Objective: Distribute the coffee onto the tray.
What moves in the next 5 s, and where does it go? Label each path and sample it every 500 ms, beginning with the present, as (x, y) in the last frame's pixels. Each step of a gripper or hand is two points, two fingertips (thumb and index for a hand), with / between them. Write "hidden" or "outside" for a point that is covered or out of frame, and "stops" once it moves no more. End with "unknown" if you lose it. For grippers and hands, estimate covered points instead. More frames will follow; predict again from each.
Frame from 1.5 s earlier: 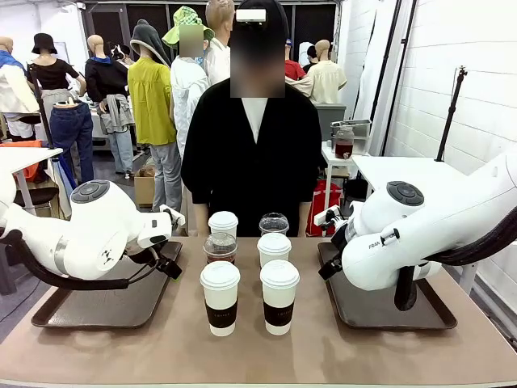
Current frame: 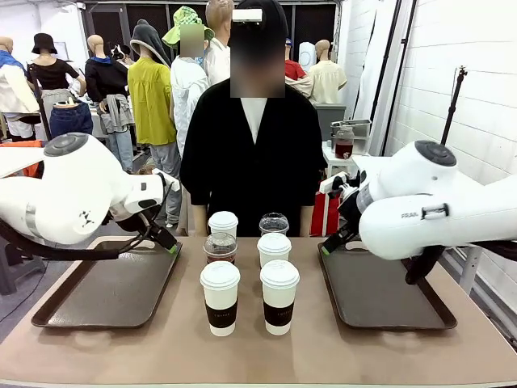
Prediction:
white paper cup with black sleeve: (221, 298) (221, 298) (221, 298) (221, 298) (221, 298) (221, 298) (221, 298) (221, 298) (221, 298) (207, 293) (183, 266)
hand on the left: (207, 249)/(203, 260) (210, 249)/(206, 260) (216, 248)/(212, 259) (220, 246)/(216, 258) (223, 243)/(219, 255) (224, 230)/(219, 240) (219, 191)/(206, 197) (227, 232)/(209, 243) (237, 262)/(218, 280) (225, 258)/(199, 276) (199, 233)/(170, 247)
hand on the right: (300, 250)/(304, 261) (301, 250)/(305, 261) (306, 249)/(310, 260) (312, 247)/(316, 259) (314, 247)/(318, 258) (315, 247)/(319, 259) (314, 247)/(318, 259) (312, 245)/(315, 257) outside outside outside
robot's left gripper: (176, 252)/(153, 237) (172, 247)/(148, 231) (175, 238)/(152, 223) (176, 222)/(159, 209) (177, 215)/(161, 206) stops
robot's right gripper: (348, 235)/(325, 250) (353, 228)/(330, 244) (356, 218)/(335, 233) (363, 204)/(348, 217) (353, 210)/(342, 223) stops

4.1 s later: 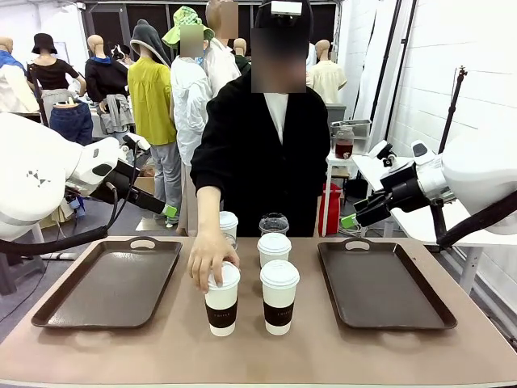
white paper cup with black sleeve: (221, 298) (203, 292) (177, 258) (143, 227) (118, 219) (114, 226) (105, 232) (101, 234) stops
hand on the left: (239, 266)/(220, 285) (221, 256)/(194, 274) (193, 226)/(164, 239) (156, 199)/(130, 207) (130, 195)/(106, 200) (128, 205)/(101, 207) (121, 213)/(88, 212) (134, 219)/(100, 219) (178, 226)/(155, 230) (222, 233)/(210, 241) (238, 237)/(231, 247)
robot's right gripper: (355, 209)/(343, 222) (355, 209)/(343, 222) (357, 208)/(345, 221) (357, 200)/(349, 213) (353, 196)/(353, 213) (356, 209)/(360, 225) (356, 211)/(361, 227) (354, 212)/(359, 228) (334, 223)/(338, 237) (328, 236)/(330, 248) (324, 238)/(327, 250)

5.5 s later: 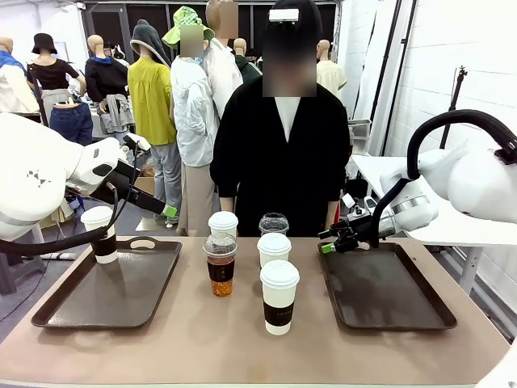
white paper cup with black sleeve: (224, 238) (224, 238) (224, 238) (224, 238) (214, 233) (205, 227) (156, 237) (107, 247) (86, 253) stops
hand on the left: (233, 239)/(229, 251) (227, 235)/(221, 246) (235, 200)/(233, 209) (241, 217)/(212, 216) (230, 210)/(202, 213) (219, 203)/(192, 211) (170, 213)/(140, 217) (122, 222)/(89, 223) (101, 229)/(63, 230) (162, 212)/(143, 216) (225, 216)/(217, 221)
hand on the right: (322, 246)/(326, 257) (316, 245)/(320, 256) (310, 245)/(314, 256) (310, 245)/(314, 256) (309, 245)/(313, 256) (309, 245)/(313, 256) outside outside outside (310, 243)/(314, 255) (314, 245)/(318, 256)
robot's right gripper: (320, 239)/(323, 250) (321, 239)/(324, 251) (312, 243)/(314, 254) (300, 242)/(302, 254) (294, 238)/(296, 250) (289, 237)/(291, 250) (284, 237)/(286, 250) (281, 237)/(284, 250) (276, 239)/(279, 251) (270, 243)/(274, 254) (269, 244)/(272, 253)

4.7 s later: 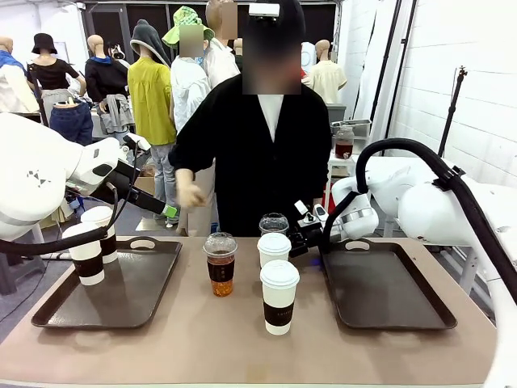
clear plastic cup of iced coffee: (274, 240) (274, 240) (277, 236) (287, 217) (311, 216) (334, 222) (341, 234) (345, 242) stops
hand on the left: (204, 200)/(197, 205) (238, 227)/(231, 232) (239, 236)/(233, 243) (235, 239)/(229, 248) (233, 239)/(228, 248) (232, 239)/(227, 249) (228, 234)/(222, 243) (217, 217)/(210, 225) (219, 191)/(210, 199) (270, 239)/(264, 258) (290, 259)/(284, 284)
hand on the right: (310, 243)/(314, 255) (317, 245)/(321, 257) (321, 246)/(325, 257) (322, 246)/(326, 257) (322, 246)/(326, 257) (320, 246)/(324, 257) (316, 247)/(320, 258) (315, 247)/(319, 258) (314, 247)/(318, 258) outside outside
robot's right gripper: (270, 243)/(274, 254) (269, 244)/(272, 252) (271, 243)/(274, 251) (281, 223)/(283, 231) (306, 219)/(308, 226) (330, 226)/(331, 234) (337, 237)/(339, 246) (340, 245)/(343, 255) (341, 247)/(343, 257) (342, 244)/(346, 257) (346, 245)/(350, 258)

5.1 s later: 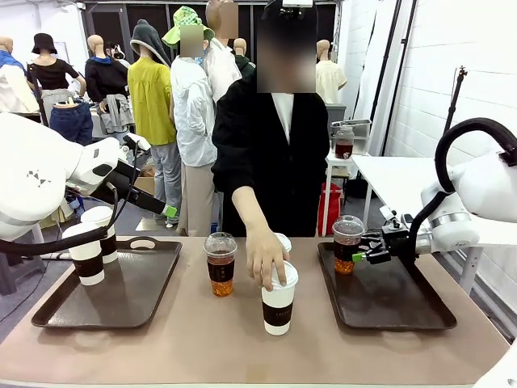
white paper cup with black sleeve: (278, 297) (251, 221) (204, 173) (145, 220) (142, 235) stops
hand on the left: (289, 259)/(284, 285) (260, 180)/(250, 190) (217, 141)/(200, 149) (164, 199)/(141, 196) (159, 211)/(135, 213) (173, 205)/(150, 199) (230, 223)/(223, 227) outside outside outside outside
hand on the right: outside outside (313, 245)/(317, 256) (316, 246)/(320, 257) (317, 246)/(322, 257) (318, 246)/(322, 257) (322, 246)/(326, 257) (323, 245)/(327, 256) (322, 244)/(326, 256) (312, 238)/(317, 248) (299, 229)/(306, 235)
robot's right gripper: (349, 246)/(353, 258) (365, 249)/(367, 260) (367, 249)/(368, 260) (367, 249)/(368, 260) (376, 252)/(377, 263) (368, 260)/(370, 274) (351, 266)/(353, 281) (336, 263)/(336, 278) (326, 266)/(326, 282) stops

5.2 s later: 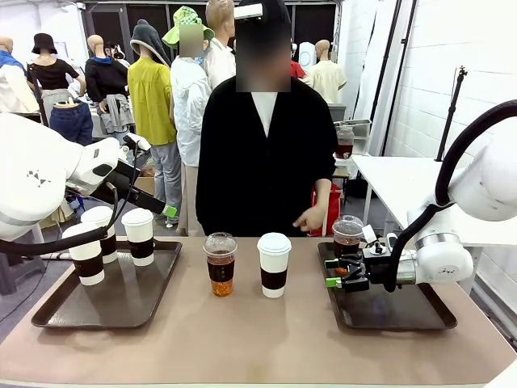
white paper cup with black sleeve: (274, 265) (274, 258) (275, 249) (275, 240) (259, 210) (221, 198) (131, 217) (75, 265) (68, 275) stops
hand on the left: outside outside outside (221, 218)/(214, 230) (243, 181)/(236, 193) (228, 168)/(216, 181) (141, 187)/(111, 194) (89, 233)/(54, 239) (132, 212)/(111, 219) (183, 183)/(175, 192) outside
hand on the right: (293, 225)/(302, 230) (285, 217)/(290, 227) (284, 223)/(286, 234) (282, 229)/(283, 240) (265, 199)/(261, 206) (253, 195)/(250, 204) (266, 203)/(268, 212) (274, 205)/(277, 215) (288, 219)/(292, 228) (304, 236)/(311, 244) (322, 246)/(326, 257)
robot's right gripper: (325, 266)/(326, 282) (325, 266)/(326, 282) (325, 266)/(326, 282) (325, 266)/(326, 282) (325, 266)/(326, 282) (325, 266)/(326, 282) (325, 266)/(326, 282) (319, 268)/(319, 285) (296, 272)/(295, 290) (274, 266)/(272, 283) (262, 259)/(259, 275)

